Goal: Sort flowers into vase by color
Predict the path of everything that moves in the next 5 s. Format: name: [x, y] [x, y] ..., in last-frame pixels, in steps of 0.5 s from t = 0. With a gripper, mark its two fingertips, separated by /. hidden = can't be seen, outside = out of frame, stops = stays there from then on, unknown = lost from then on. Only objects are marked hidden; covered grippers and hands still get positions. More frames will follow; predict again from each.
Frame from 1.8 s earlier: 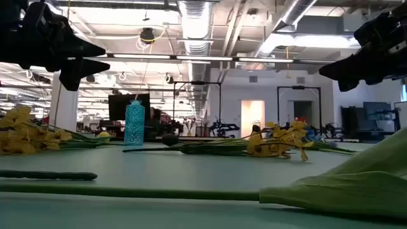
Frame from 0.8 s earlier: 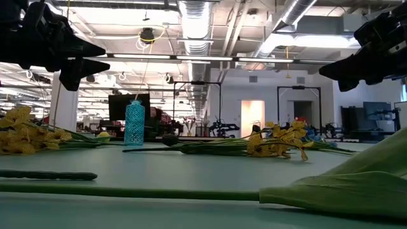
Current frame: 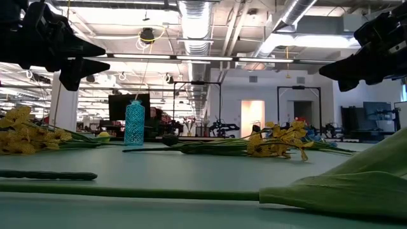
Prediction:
robot's left gripper: [109, 68]/[104, 56] [109, 68]/[104, 56] [109, 68]/[104, 56] [109, 68]/[106, 58] [110, 67]/[110, 59] [117, 58]/[117, 52] [129, 44]/[129, 41] [129, 49]/[129, 47] [129, 51]/[129, 48] stops
robot's right gripper: [321, 76]/[318, 78] [321, 76]/[318, 78] [321, 76]/[318, 78] [321, 76]/[318, 78] [318, 73]/[316, 75] [312, 56]/[311, 58] [307, 82]/[305, 81] [333, 125]/[317, 122] [351, 145]/[332, 145] [346, 156]/[330, 154] [334, 155]/[334, 155]

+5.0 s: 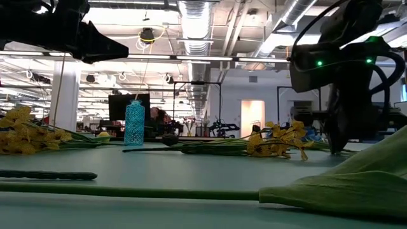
yellow tulip: [348, 151] [311, 89] [259, 32] [233, 17] [226, 15] [222, 13] [218, 10] [219, 10] [223, 11] [232, 14] [236, 15]
bunch of yellow flowers: [242, 144] [232, 144] stops
robot's left gripper: [129, 54]/[129, 51] [128, 55]/[128, 53] [128, 55]/[128, 52] [129, 54]/[129, 50] [138, 64]/[138, 61] [147, 64]/[147, 59] [148, 62]/[148, 57] [148, 60]/[148, 56] [152, 57]/[150, 52] [165, 52]/[164, 44] [165, 50]/[167, 43]
robot's right gripper: [334, 155]/[334, 155] [308, 135]/[308, 135] [259, 68]/[259, 68] [227, 47]/[226, 47] [220, 44]/[220, 44] [217, 35]/[217, 35] [212, 25]/[212, 25] [211, 32]/[211, 32] [216, 45]/[216, 46] [222, 51]/[222, 52] [224, 49]/[224, 49]

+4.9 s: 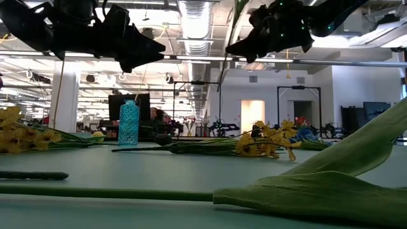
yellow tulip: [237, 14] [229, 20] [220, 26] [219, 25] [219, 24] [219, 22] [219, 18] hidden hidden hidden hidden
robot's left gripper: [164, 56]/[166, 49] [203, 52]/[205, 45] [217, 54]/[217, 46] [217, 53]/[217, 49] [217, 48]/[217, 46] [218, 39]/[218, 38] [218, 38]/[218, 38] outside outside outside outside
robot's right gripper: [224, 49]/[224, 49] [213, 57]/[213, 57] [212, 60]/[212, 60] [213, 62]/[212, 62] [213, 60]/[213, 60] [215, 58]/[213, 60] [240, 63]/[234, 73] [278, 80]/[275, 88] [282, 103]/[282, 107] [294, 119]/[294, 122] [297, 122]/[296, 125]

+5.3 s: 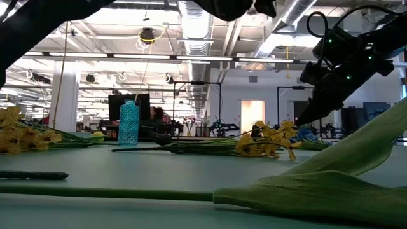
bunch of yellow flowers: [230, 144] [230, 144] [230, 144] [230, 144] [230, 144] [230, 144] [230, 144] [231, 144] [232, 144] [233, 144] [229, 115]
robot's left gripper: outside outside outside outside [320, 70]/[325, 67] [248, 83]/[250, 83] [182, 115]/[182, 115] [171, 130]/[172, 131] [163, 147]/[163, 149] [163, 161]/[162, 164] [179, 134]/[179, 134]

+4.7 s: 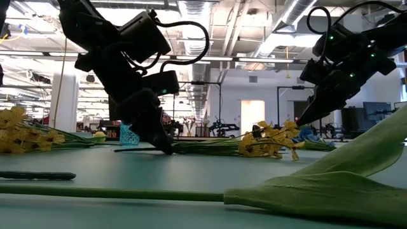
bunch of yellow flowers: [233, 144] [227, 95] [220, 46] [236, 31] [268, 37] [272, 34] [271, 32] hidden hidden hidden hidden
robot's left gripper: [163, 162]/[163, 163] [190, 100]/[190, 99] [225, 21]/[225, 20] [257, 9]/[257, 8] [283, 13]/[283, 12] [286, 7]/[287, 7] [285, 3]/[286, 1] [281, 8]/outside [270, 23]/[279, 5] [268, 27]/[278, 11] [266, 34]/[276, 19]
robot's right gripper: [299, 122]/[297, 125] [296, 108]/[294, 112] [279, 70]/[274, 77] [272, 10]/[262, 21] outside/[263, 12] outside/[264, 11] outside/[269, 6] outside outside outside outside

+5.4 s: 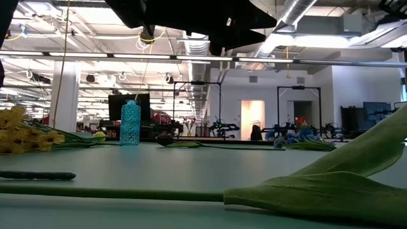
robot's left gripper: [265, 37]/[274, 24] [264, 36]/[274, 26] [264, 38]/[273, 28] [264, 38]/[274, 27] [264, 39]/[274, 27] [264, 39]/[274, 27] [263, 42]/[273, 30] [239, 54]/[245, 42] [135, 107]/[145, 107] [98, 127]/[107, 132] [81, 140]/[88, 146]

